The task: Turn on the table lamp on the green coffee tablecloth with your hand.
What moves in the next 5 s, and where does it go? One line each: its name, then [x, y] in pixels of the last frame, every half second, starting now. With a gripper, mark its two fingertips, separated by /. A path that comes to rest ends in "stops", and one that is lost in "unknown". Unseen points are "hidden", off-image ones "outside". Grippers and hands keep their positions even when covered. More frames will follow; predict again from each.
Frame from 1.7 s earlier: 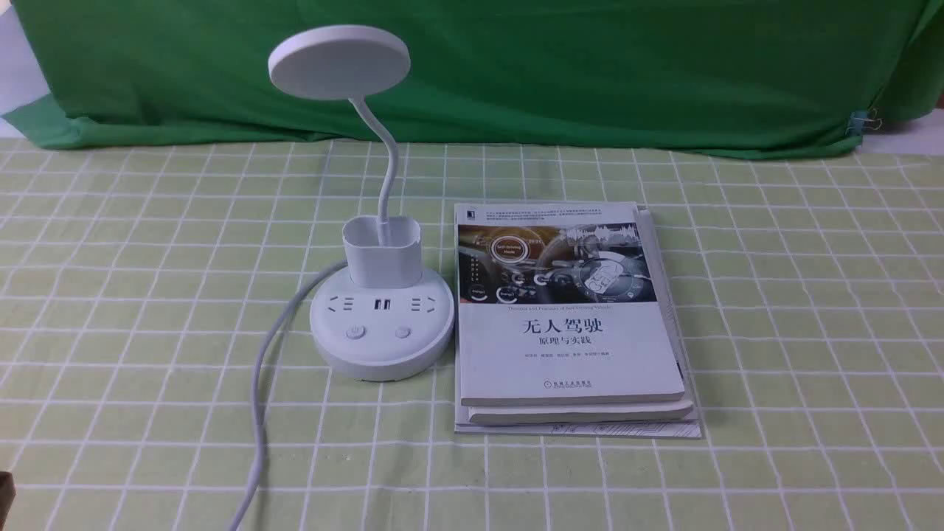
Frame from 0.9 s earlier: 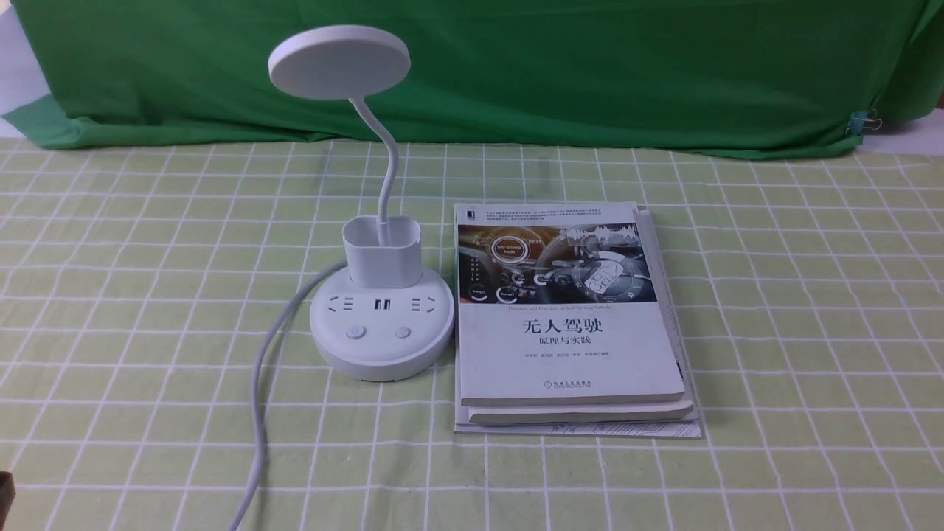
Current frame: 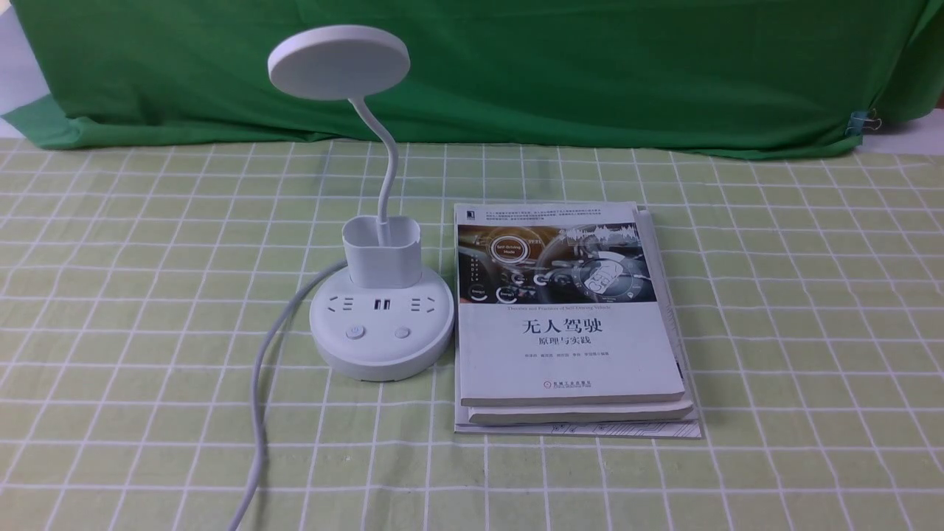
robot's left gripper: outside outside outside outside [6, 306]/[11, 306] [8, 308]/[13, 308] [36, 359]/[41, 359] [88, 363]/[91, 363] [190, 379]/[192, 379] [343, 332]/[345, 333] [382, 313]/[384, 313]

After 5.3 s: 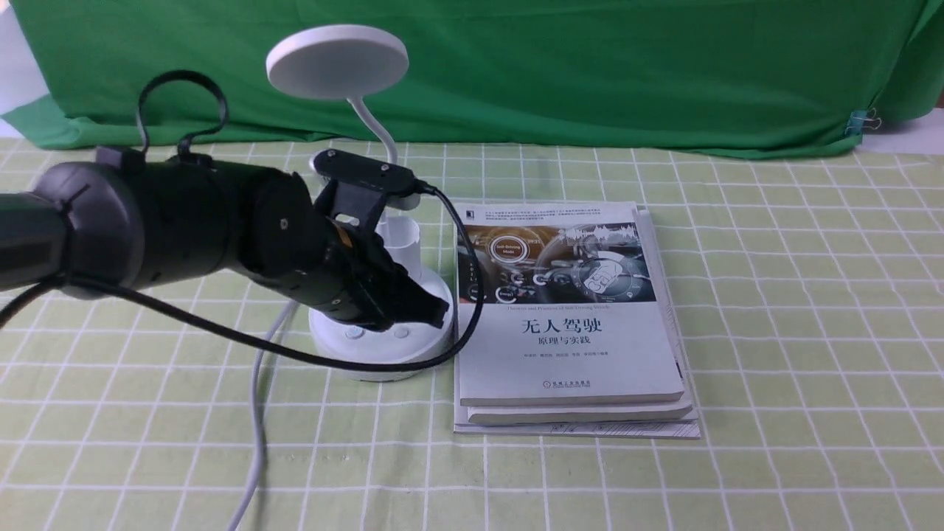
robot's left gripper: [401, 306]/[403, 307] [409, 325]/[410, 325] [408, 326]/[410, 326] [402, 309]/[404, 310] [321, 362]/[323, 363] [159, 402]/[162, 403] [101, 385]/[104, 387] [97, 396]/[100, 397] [3, 470]/[7, 470] stops

